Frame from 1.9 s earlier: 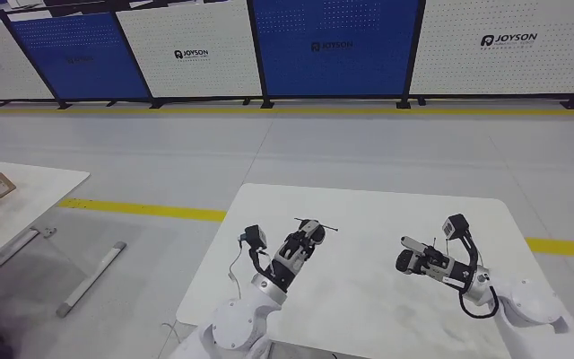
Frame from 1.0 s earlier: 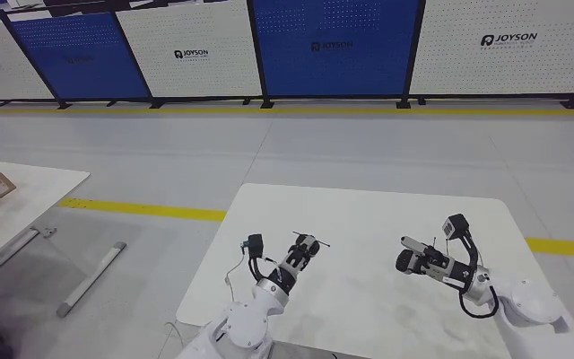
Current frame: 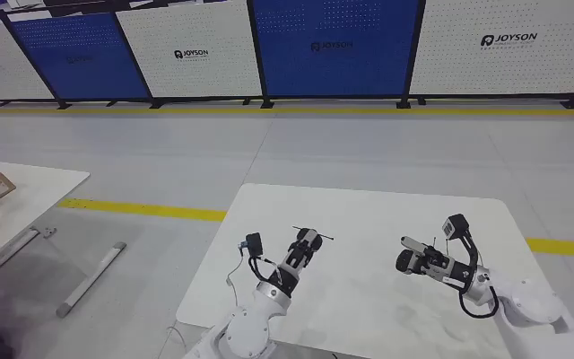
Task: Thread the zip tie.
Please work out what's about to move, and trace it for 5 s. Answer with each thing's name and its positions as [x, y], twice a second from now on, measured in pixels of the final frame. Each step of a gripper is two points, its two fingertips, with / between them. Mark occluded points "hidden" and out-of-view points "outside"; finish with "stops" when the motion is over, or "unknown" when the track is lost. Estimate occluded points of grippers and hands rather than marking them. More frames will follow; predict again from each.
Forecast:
black zip tie: [313, 232] [313, 228] [313, 227] [317, 237] [319, 258] [318, 259] [323, 256] [327, 252] stops
robot's left gripper: [314, 228]/[314, 228] [313, 221]/[313, 221] [313, 221]/[313, 221] [317, 227]/[317, 227] [321, 253]/[321, 253] [321, 255]/[321, 255] [321, 258]/[321, 258] [330, 247]/[331, 246] [324, 236]/[324, 236] [331, 246]/[331, 245] [330, 245]/[331, 245]

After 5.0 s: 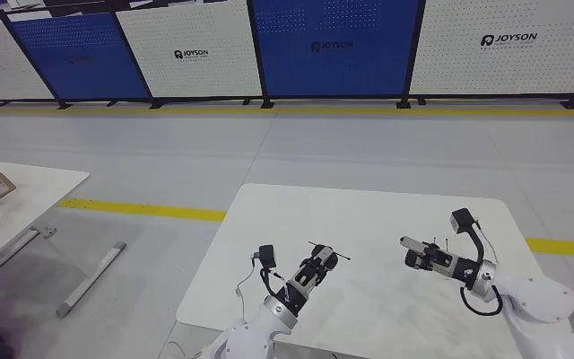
robot's right gripper: [403, 239]/[406, 254] [404, 233]/[438, 244] [416, 229]/[453, 241] [415, 230]/[456, 243] [418, 233]/[459, 246] [418, 240]/[459, 248] [426, 245]/[469, 257] [425, 240]/[468, 254] [430, 244]/[458, 256] [431, 246]/[459, 257] [433, 248]/[456, 257]

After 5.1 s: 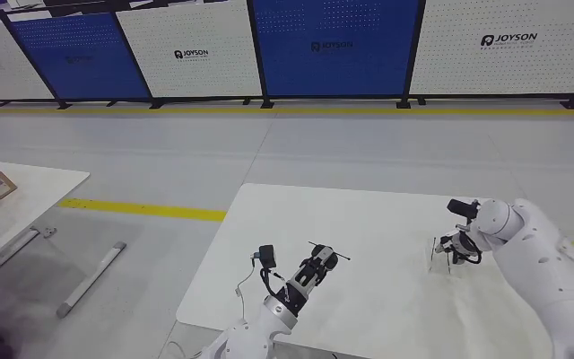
black zip tie: [448, 256] [448, 256] [448, 256] [447, 255] [447, 254] [448, 250] [449, 247] [451, 243] [461, 232] [467, 233] [476, 231]
robot's right gripper: [433, 249]/[455, 258] [434, 251]/[455, 259] [437, 253]/[453, 259] [445, 257]/[447, 257] [446, 255]/[447, 255] [447, 251]/[448, 251] [447, 246]/[447, 246] [447, 244]/[447, 244] [460, 231]/[460, 231] [466, 233]/[467, 233] [474, 222]/[474, 222]

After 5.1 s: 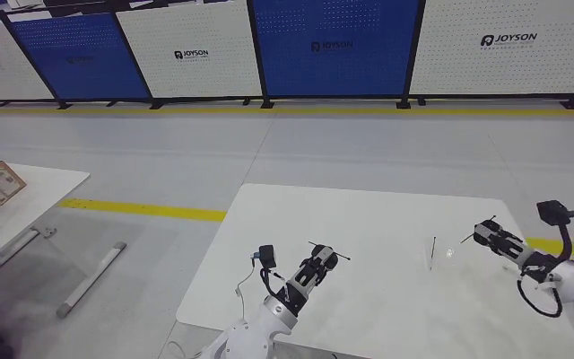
black zip tie: [330, 250] [330, 250] [330, 250] [340, 251] [350, 256] [351, 260] stops
black zip tie: [478, 230] [464, 244] [450, 258] [450, 258] [448, 256] [419, 270] [420, 264] [412, 267] [403, 270] [395, 270] [392, 267]
robot's left gripper: [330, 245]/[331, 245] [330, 245]/[331, 245] [330, 245]/[331, 245] [343, 246]/[343, 245] [352, 252]/[352, 252] [353, 256]/[353, 255] stops
robot's right gripper: [475, 226]/[475, 226] [447, 254]/[447, 254] [447, 254]/[447, 254] [447, 254]/[447, 254] [443, 252]/[443, 252] [415, 266]/[415, 266] [416, 259]/[417, 259] [406, 265]/[406, 265] [397, 266]/[397, 266] [393, 264]/[394, 264] [393, 261]/[393, 261]

